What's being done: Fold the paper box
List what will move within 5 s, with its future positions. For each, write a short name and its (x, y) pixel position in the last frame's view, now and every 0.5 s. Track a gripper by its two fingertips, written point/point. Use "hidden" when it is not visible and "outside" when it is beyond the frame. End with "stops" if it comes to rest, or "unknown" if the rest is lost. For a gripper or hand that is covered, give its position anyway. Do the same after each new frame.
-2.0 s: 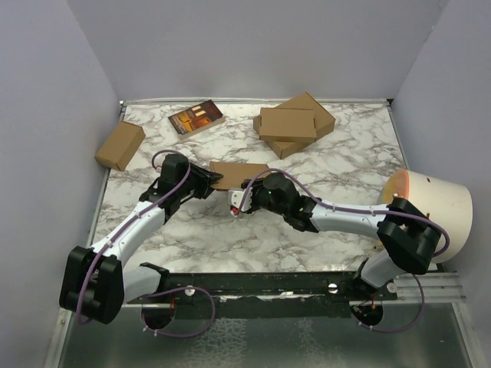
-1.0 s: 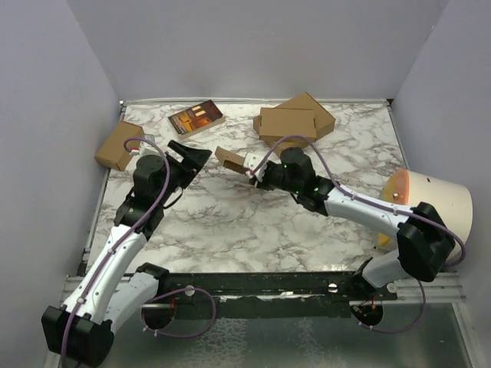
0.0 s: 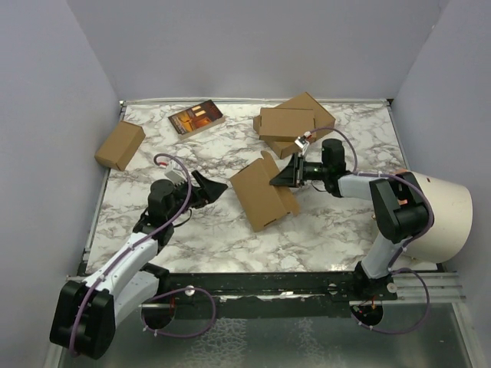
brown cardboard box: (264, 193) (263, 199) (264, 200) (262, 202) (260, 202) (258, 200) (259, 194) (260, 189) (260, 188) (257, 187) (255, 187)
robot's left gripper: (214, 189)/(226, 185) (227, 201)/(239, 195) (229, 204)/(244, 200) (232, 202)/(244, 199) (232, 202)/(244, 199) (232, 200)/(244, 197) (227, 189)/(239, 187) (229, 181)/(242, 181) (226, 182)/(240, 182) (211, 187)/(224, 187) (206, 194)/(219, 193)
robot's right gripper: (271, 181)/(273, 183) (271, 186)/(272, 189) (271, 187)/(273, 188) (268, 188)/(272, 186) (263, 192)/(267, 188) (261, 192)/(266, 186) (273, 177)/(278, 170) (289, 219)/(284, 193) (287, 203)/(284, 192) (286, 193)/(285, 191) (281, 196)/(281, 194)

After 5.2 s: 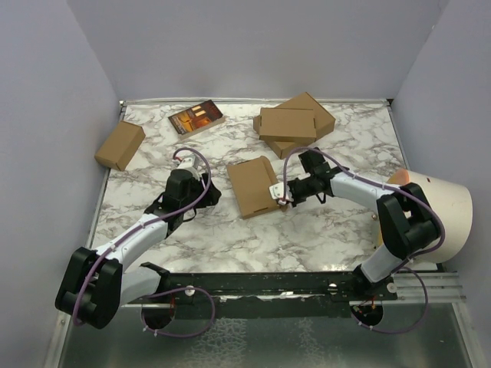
robot's left gripper: (207, 194)/(219, 192) (213, 193)/(227, 192) (217, 195)/(231, 195) (219, 194)/(233, 194) stops
robot's right gripper: (279, 200)/(278, 199) (266, 217)/(265, 215) (275, 229)/(270, 220) (269, 224)/(266, 218) (268, 222)/(268, 220) (267, 220)/(266, 219) (267, 218)/(266, 217) (267, 217)/(266, 216) (266, 217)/(266, 216) stops

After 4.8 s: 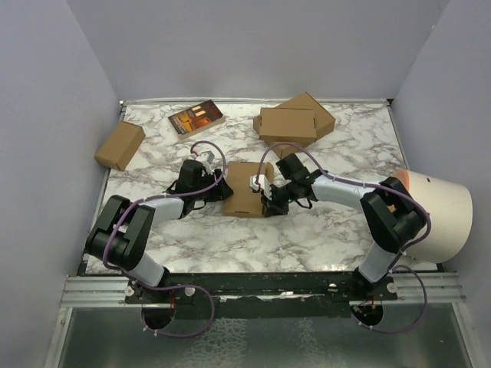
robot's right gripper: (264, 215)/(264, 214) (261, 215)/(261, 214) (263, 212)/(263, 207) (274, 226)/(272, 219) (266, 221)/(265, 216) (265, 217)/(265, 217) (264, 217)/(264, 217) (265, 218)/(265, 217) (264, 217)/(264, 216) (262, 216)/(262, 216) (259, 216)/(259, 216)

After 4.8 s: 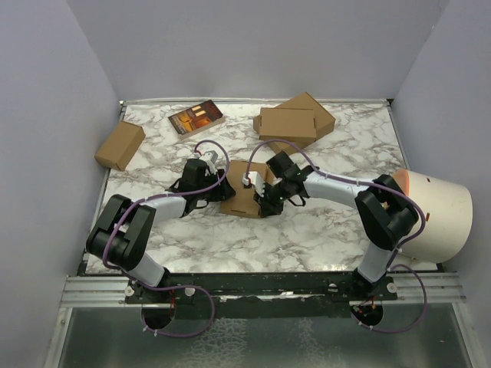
robot's left gripper: (225, 193)/(235, 192) (226, 193)/(236, 192) (220, 188)/(235, 188) (223, 205)/(235, 207) (233, 214)/(246, 226) (240, 213)/(254, 233) (247, 207)/(262, 226) (246, 209)/(259, 223) (244, 208)/(255, 220) (243, 207)/(253, 218) (244, 207)/(251, 216)

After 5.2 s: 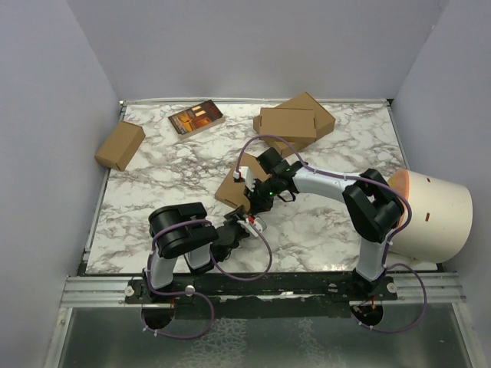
robot's left gripper: (244, 207)/(251, 215) (243, 207)/(249, 214) (243, 207)/(249, 213) (243, 207)/(249, 213) (243, 207)/(249, 213) (245, 206)/(251, 212) (247, 204)/(255, 212) (249, 202)/(258, 211) (251, 202)/(255, 205) (252, 202)/(256, 205) (245, 194)/(257, 202)
robot's right gripper: (251, 213)/(251, 212) (250, 212)/(251, 209) (251, 208)/(251, 205) (277, 196)/(277, 195) (269, 207)/(269, 207) (259, 209)/(260, 209) stops

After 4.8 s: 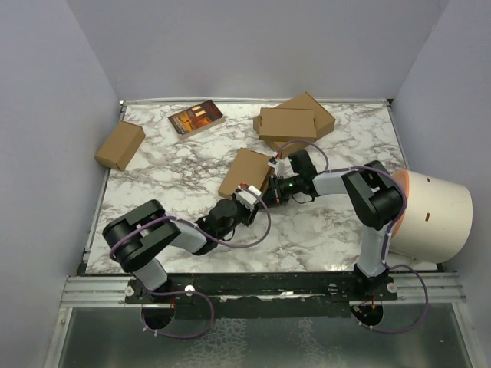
brown cardboard box: (247, 177) (248, 177) (248, 177) (250, 181) (253, 185) (252, 186) (252, 188) (251, 189) (254, 185) (252, 191) (252, 191)
robot's left gripper: (252, 198)/(260, 204) (220, 173)/(241, 178) (223, 182)/(235, 183) (229, 188)/(236, 188) (231, 195)/(240, 193) (231, 200)/(241, 197) (226, 200)/(237, 197) (224, 179)/(236, 178) (236, 173)/(241, 173) (235, 177)/(241, 179) (221, 185)/(222, 185)
robot's right gripper: (258, 207)/(258, 207) (258, 207)/(258, 207) (258, 206)/(258, 206) (261, 209)/(262, 209) (265, 213)/(266, 213) (269, 215)/(269, 215) (273, 204)/(274, 204) (275, 177)/(285, 159) (272, 154)/(272, 154) (278, 155)/(279, 154) (274, 159)/(274, 158)

